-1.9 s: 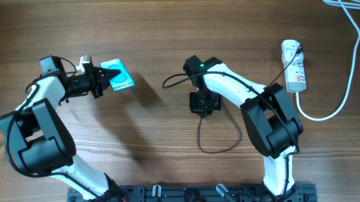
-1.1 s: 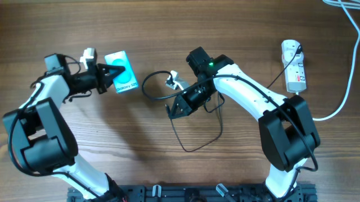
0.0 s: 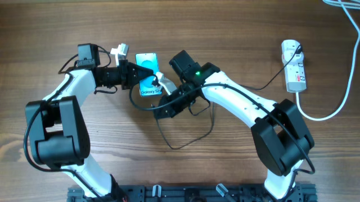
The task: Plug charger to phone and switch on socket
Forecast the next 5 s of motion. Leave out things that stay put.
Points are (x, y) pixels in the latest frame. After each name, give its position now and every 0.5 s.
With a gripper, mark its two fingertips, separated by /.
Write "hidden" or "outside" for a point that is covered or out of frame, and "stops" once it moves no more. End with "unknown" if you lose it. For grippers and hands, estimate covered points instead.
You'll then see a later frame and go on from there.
black charger cable plug: (154, 111) (155, 108) (155, 105) (155, 103) stops
robot's right gripper: (156, 116)/(156, 116) (155, 112)/(155, 112) (156, 110)/(156, 110) stops

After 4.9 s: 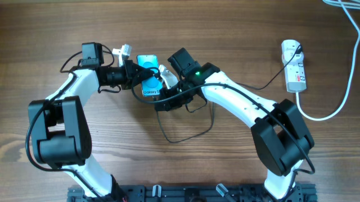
robot's right gripper: (157, 108)/(157, 108) (157, 108)/(157, 108) (157, 108)/(157, 108) (157, 108)/(157, 108) (155, 107)/(155, 107) (154, 107)/(154, 107) (152, 106)/(152, 106) (148, 101)/(159, 100) (161, 98)/(178, 99) (144, 118)/(165, 113) (146, 112)/(170, 108)

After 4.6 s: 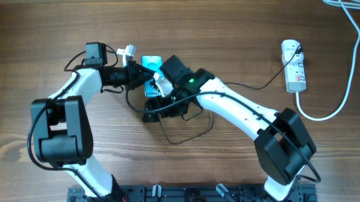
blue-screen Galaxy phone: (153, 77) (153, 77) (153, 77) (153, 77) (154, 76) (155, 75) (155, 74) (156, 75) (161, 77) (161, 75) (160, 64)
black charger cable plug: (156, 102) (156, 102) (156, 102) (156, 102) (157, 102) (157, 101) (157, 100) (158, 100) (163, 104) (161, 103) (161, 93)
robot's left gripper: (157, 75)/(157, 75) (157, 75)/(157, 75) (157, 75)/(157, 75) (157, 75)/(157, 75) (158, 75)/(158, 75) (159, 74)/(159, 74) (159, 73)/(159, 73) (160, 75)/(160, 75) (165, 75)/(165, 75) (165, 73)/(165, 73) (164, 62)/(164, 62)
robot's right gripper: (145, 120)/(163, 115) (148, 111)/(168, 108) (155, 111)/(162, 110) (155, 111)/(161, 110) (156, 111)/(157, 111) (156, 109)/(156, 109) (155, 108)/(156, 108) (144, 100)/(166, 100) (167, 90)/(183, 91) (162, 85)/(167, 85) (160, 84)/(164, 84)

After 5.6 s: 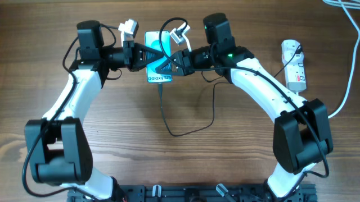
blue-screen Galaxy phone: (159, 57) (157, 53) (156, 49) (154, 51) (153, 54) (160, 63) (172, 74) (173, 84) stops
black charger cable plug: (160, 88) (160, 86) (159, 83) (157, 85) (156, 87) (162, 93) (173, 100) (174, 108) stops
robot's left gripper: (163, 55)/(163, 55) (162, 51)/(162, 51) (161, 48)/(161, 48) (166, 50)/(164, 52) (142, 40)/(140, 45) (112, 38)/(110, 39) stops
robot's right gripper: (156, 71)/(158, 71) (156, 68)/(157, 69) (155, 66)/(156, 66) (153, 68)/(153, 68) (152, 68)/(152, 68) (161, 79)/(161, 79) (172, 88)/(172, 88) (172, 95)/(173, 95) (170, 96)/(175, 97) (168, 95)/(176, 96) (170, 91)/(181, 92)

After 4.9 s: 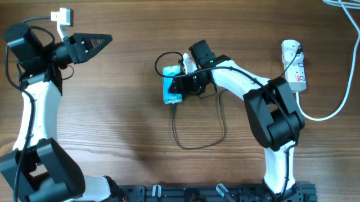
robot's right gripper: (170, 92)/(181, 92) (167, 89)/(184, 91) (166, 88)/(186, 91) (169, 87)/(190, 92) (183, 93)/(207, 94) (203, 73)/(214, 71) (228, 55)/(230, 54) (263, 46)/(274, 47) (268, 54)/(299, 60) (288, 51)/(318, 62) (312, 60)/(340, 76)

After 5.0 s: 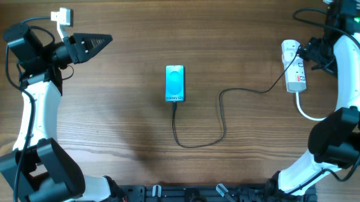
robot's right gripper: (312, 60)/(340, 76) (314, 72)/(335, 92) (323, 68)/(323, 68) (305, 58)/(321, 72) (301, 64)/(320, 79) stops

